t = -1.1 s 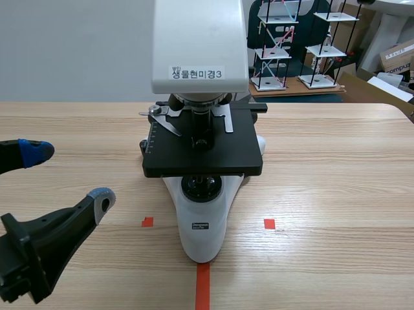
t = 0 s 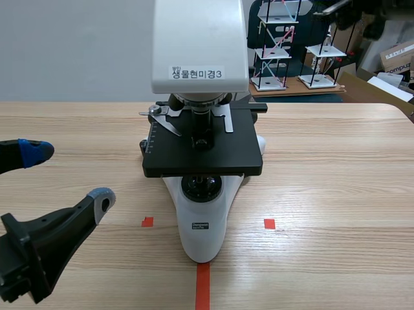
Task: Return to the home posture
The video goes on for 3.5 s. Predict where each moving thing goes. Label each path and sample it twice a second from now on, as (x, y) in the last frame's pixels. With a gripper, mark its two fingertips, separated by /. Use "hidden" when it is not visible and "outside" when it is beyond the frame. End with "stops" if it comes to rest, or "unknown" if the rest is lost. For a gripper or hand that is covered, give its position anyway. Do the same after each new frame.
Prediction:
right gripper: outside outside (373, 139)/(319, 167) (364, 144)/(311, 175) (355, 150)/(302, 183) (348, 154)/(296, 189) stops

